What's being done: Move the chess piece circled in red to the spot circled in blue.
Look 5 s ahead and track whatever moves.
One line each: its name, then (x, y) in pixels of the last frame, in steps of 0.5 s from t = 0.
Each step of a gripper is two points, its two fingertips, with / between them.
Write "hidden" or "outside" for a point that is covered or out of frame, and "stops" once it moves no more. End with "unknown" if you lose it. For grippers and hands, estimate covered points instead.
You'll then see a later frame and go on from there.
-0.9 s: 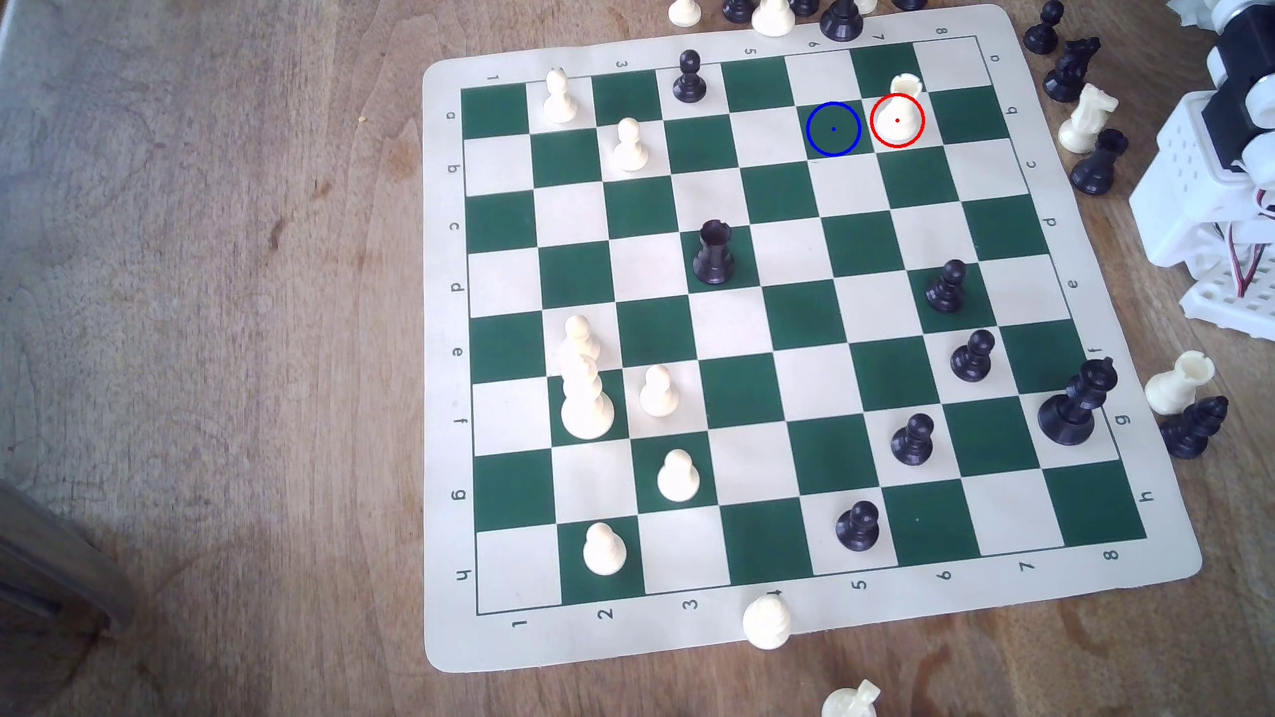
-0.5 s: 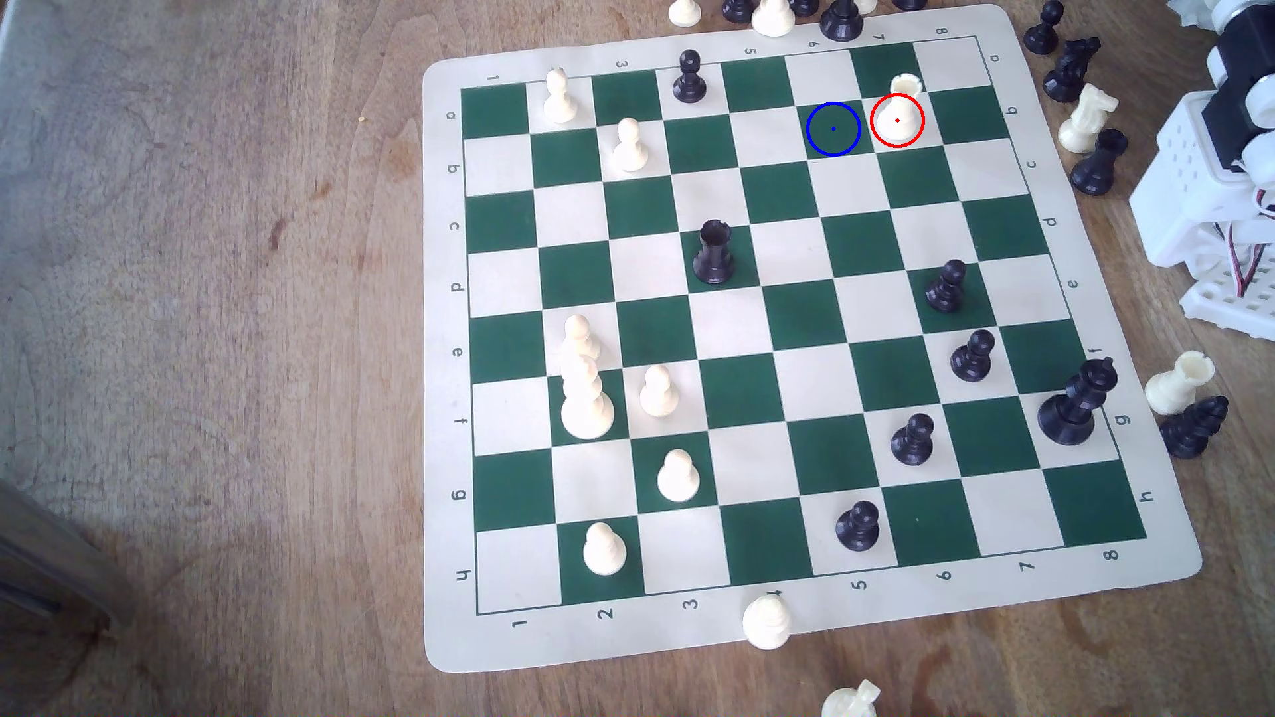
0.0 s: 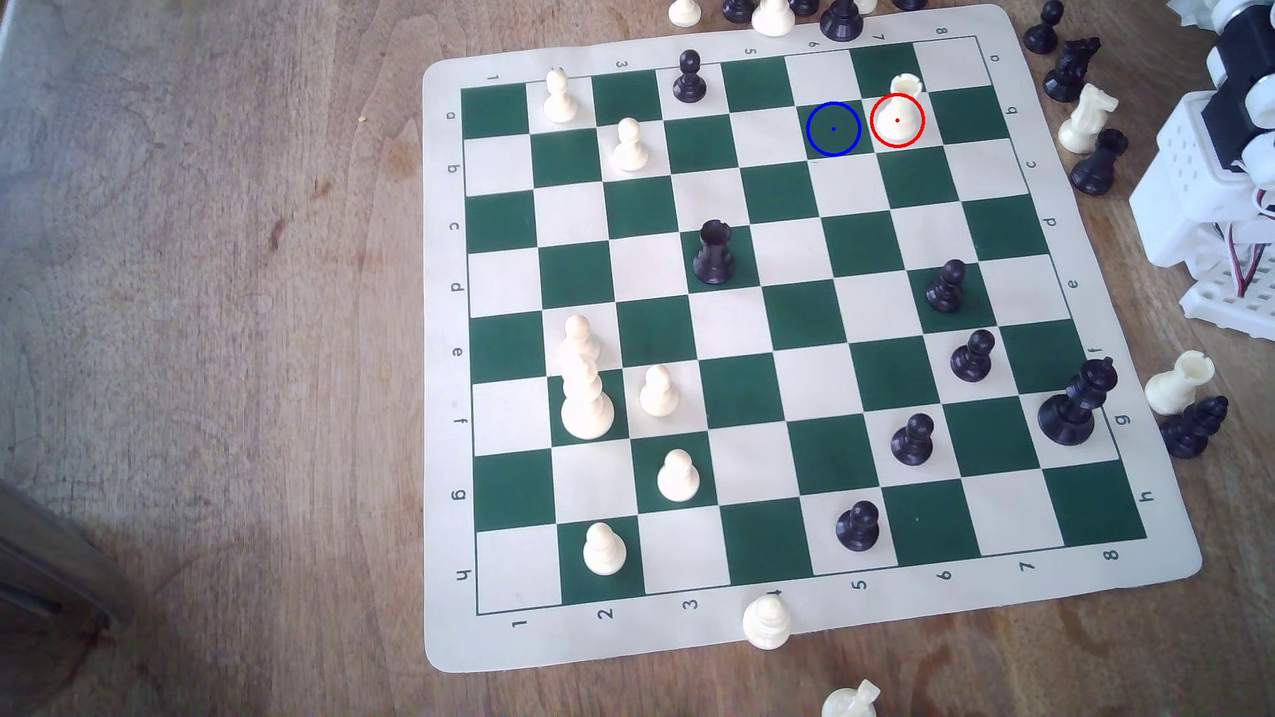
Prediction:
white rook: (901, 110) (901, 110) (901, 110) (901, 110) (901, 110) (901, 110) (901, 110) (901, 109) (898, 108) (865, 110) (839, 112)
gripper: outside outside (902, 13)/(906, 3) (909, 28)/outside (900, 88)/(915, 53) (893, 101)/(907, 67) (885, 111)/(899, 77) (888, 113)/(896, 94) (905, 120)/(908, 110) (841, 80)/(845, 70) (828, 133)/(831, 123)

